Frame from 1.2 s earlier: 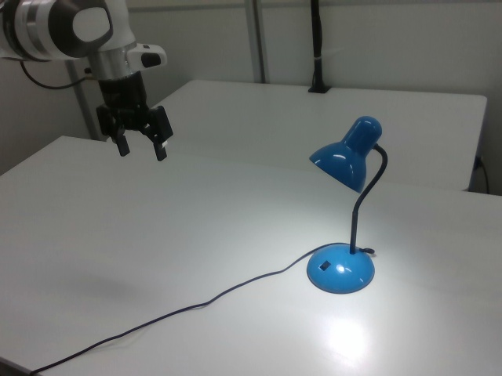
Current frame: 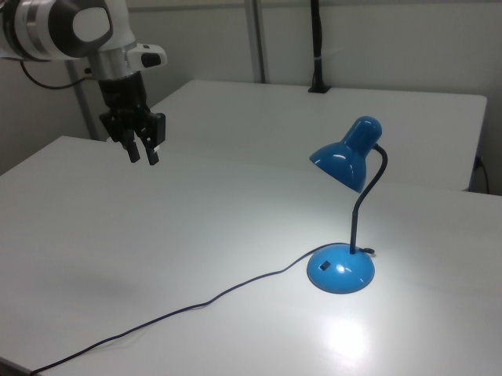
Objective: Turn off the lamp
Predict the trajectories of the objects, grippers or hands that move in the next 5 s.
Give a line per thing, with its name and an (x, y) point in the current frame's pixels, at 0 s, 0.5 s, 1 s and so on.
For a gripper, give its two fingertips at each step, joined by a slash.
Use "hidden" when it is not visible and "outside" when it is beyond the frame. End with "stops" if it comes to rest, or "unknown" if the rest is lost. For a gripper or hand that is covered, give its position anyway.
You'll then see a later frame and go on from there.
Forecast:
gripper: (155, 163)/(136, 161) (146, 163)/(146, 163) (146, 163)/(146, 163) (176, 171)/(176, 171) (239, 193)/(239, 193) (273, 235)/(272, 235) (288, 255)/(288, 255) (303, 259)/(302, 259) (318, 264)/(317, 264) (325, 267)/(325, 266) (325, 269)/(325, 268)

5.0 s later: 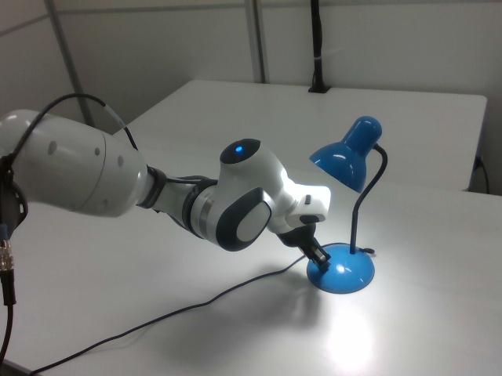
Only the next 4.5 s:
gripper: (325, 268)/(325, 268) (325, 270)/(324, 270) (310, 263)/(310, 263) (268, 247)/(268, 247) (210, 207)/(210, 207) (161, 173)/(161, 173) (145, 162)/(145, 162) (150, 162)/(144, 162) (163, 157)/(129, 155) (163, 155)/(129, 153)

